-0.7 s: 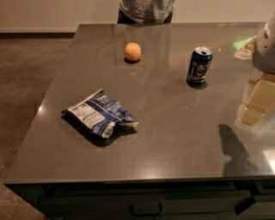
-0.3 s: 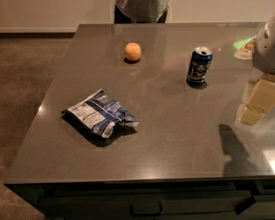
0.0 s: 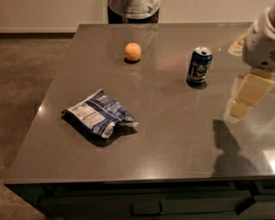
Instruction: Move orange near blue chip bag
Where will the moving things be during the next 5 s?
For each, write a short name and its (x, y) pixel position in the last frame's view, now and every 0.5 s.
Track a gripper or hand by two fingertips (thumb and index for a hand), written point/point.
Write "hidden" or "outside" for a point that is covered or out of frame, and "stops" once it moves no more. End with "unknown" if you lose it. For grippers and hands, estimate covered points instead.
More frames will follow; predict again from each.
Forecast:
robot gripper: (230, 120)/(230, 52) (205, 100)/(218, 43) (186, 83)/(205, 35) (171, 70)/(192, 30) (157, 64)/(179, 28) (147, 63)/(169, 29) (139, 62)/(161, 31) (133, 62)/(155, 33) (126, 62)/(150, 34) (121, 62)/(145, 36) (116, 61)/(142, 38)
human hand on the left: outside outside outside (106, 22)/(103, 26) (112, 22)/(109, 25) (107, 22)/(103, 23) (99, 21)/(96, 23) (96, 22)/(92, 24) (89, 22)/(85, 24) (120, 22)/(116, 25) outside
human hand on the right: outside outside outside (102, 1)/(98, 4) (100, 1)/(98, 5) (122, 22)/(126, 26) (129, 22)/(137, 25) (131, 22)/(143, 24) outside (162, 28)/(175, 38) outside

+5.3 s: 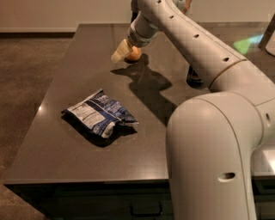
orange: (133, 52) (132, 52) (130, 53) (136, 51) (139, 51) (141, 55) (140, 64) (139, 71) (137, 77) (137, 80) (137, 82)
robot gripper: (113, 61)/(140, 40) (116, 60)/(136, 45) (121, 58)/(132, 49) (126, 54)/(136, 46) (131, 56)/(139, 46) (134, 62)/(139, 49) (135, 73)/(137, 58) (134, 82)/(135, 65) (133, 88)/(135, 70) (133, 92)/(135, 73) (133, 94)/(135, 75)
human hand on the left: outside outside (122, 17)/(111, 27) (125, 23)/(111, 26) (125, 23)/(112, 26) (126, 23)/(112, 26) (125, 23)/(112, 26) (125, 23)/(112, 26) (125, 23)/(112, 27) (126, 23)/(115, 26) (130, 22)/(124, 24)
human hand on the right: outside outside outside (161, 29)/(174, 38) (162, 29)/(174, 38) (161, 28)/(173, 37) (154, 23)/(167, 33) (153, 26)/(167, 33) (154, 27)/(169, 34) (156, 26)/(169, 33) (162, 24)/(171, 30)

